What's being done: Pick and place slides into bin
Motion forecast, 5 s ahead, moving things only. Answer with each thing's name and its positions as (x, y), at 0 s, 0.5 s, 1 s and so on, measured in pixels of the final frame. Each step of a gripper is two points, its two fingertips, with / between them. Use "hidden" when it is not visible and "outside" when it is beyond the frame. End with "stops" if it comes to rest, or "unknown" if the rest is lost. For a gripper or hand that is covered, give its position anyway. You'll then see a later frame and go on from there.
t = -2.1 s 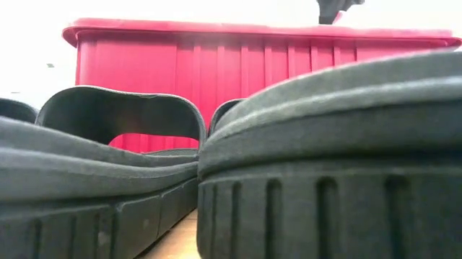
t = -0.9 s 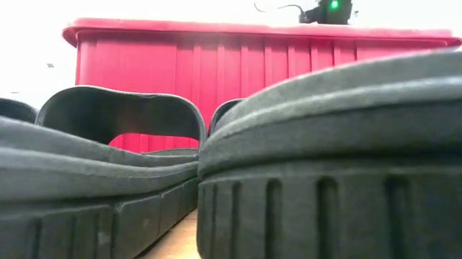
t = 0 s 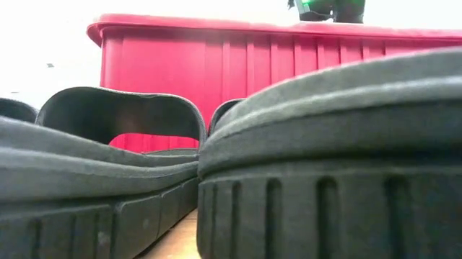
right gripper: (318, 104)/(345, 104) (320, 99)/(348, 99) (318, 104)/(345, 104) (318, 106)/(342, 106) (322, 101)/(342, 101) (339, 65)/(359, 65) (328, 31)/(339, 30) (319, 4)/(322, 2) outside outside outside

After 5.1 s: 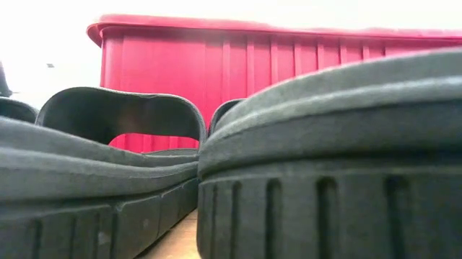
right gripper: outside outside outside outside outside outside outside outside outside (300, 14)/(356, 9) (308, 39)/(361, 36)

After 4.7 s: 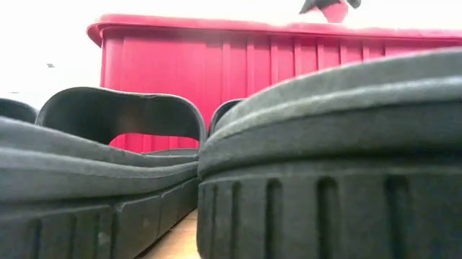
red plastic bin: (279, 105) (279, 105) (279, 105) (281, 105) (284, 103) (285, 103) (290, 101) (293, 101) stops
black slide sandal: (100, 171) (100, 171) (100, 171) (100, 171) (101, 172) (102, 172) (109, 172) (112, 172) stops
black slide sandal: (338, 167) (338, 167) (338, 167) (339, 167) (345, 165) (347, 165) (357, 164) (360, 164) stops
right gripper: (300, 14)/(356, 9) (314, 56)/(365, 54) (328, 93)/(375, 93) (342, 104)/(385, 104) (338, 106)/(380, 106) (333, 112)/(373, 112) (339, 112)/(379, 112) (347, 106)/(385, 108) (354, 101)/(390, 104) (357, 101)/(393, 104) (365, 101)/(401, 104)

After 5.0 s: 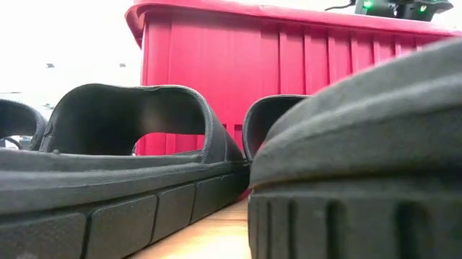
right gripper: (365, 101)/(401, 104) (369, 101)/(403, 104) (371, 101)/(402, 104) (367, 101)/(396, 104) (359, 104)/(386, 106) (342, 110)/(366, 110) (323, 116)/(345, 116) (318, 119)/(339, 119) (318, 119)/(339, 119) (318, 123)/(339, 123) (318, 124)/(339, 124)

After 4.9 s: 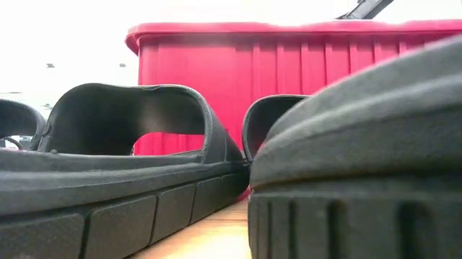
right gripper: (318, 126)/(339, 126) (318, 119)/(339, 119) (318, 119)/(339, 119) (318, 115)/(339, 115) (321, 112)/(343, 112) outside outside outside outside outside outside

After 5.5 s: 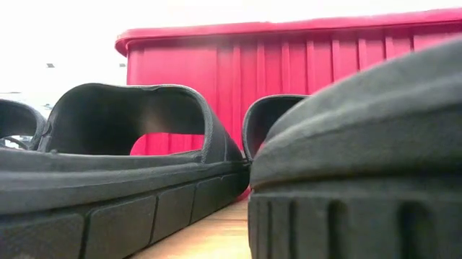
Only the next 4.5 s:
red plastic bin: (295, 107) (295, 107) (292, 107) (292, 107) (292, 107) (290, 106) (281, 103) (272, 102) (271, 102) (266, 105)
black slide sandal: (115, 172) (115, 172) (115, 172) (115, 172) (115, 172) (115, 172) (112, 171) (99, 169) stops
black slide sandal: (363, 164) (363, 164) (363, 164) (363, 164) (363, 164) (363, 164) (362, 163) (354, 161) stops
left gripper: outside outside outside outside (157, 20)/(136, 10) (148, 63)/(133, 55) (146, 82)/(129, 77) (136, 81)/(120, 76) (135, 81)/(119, 76) (129, 81)/(113, 76)

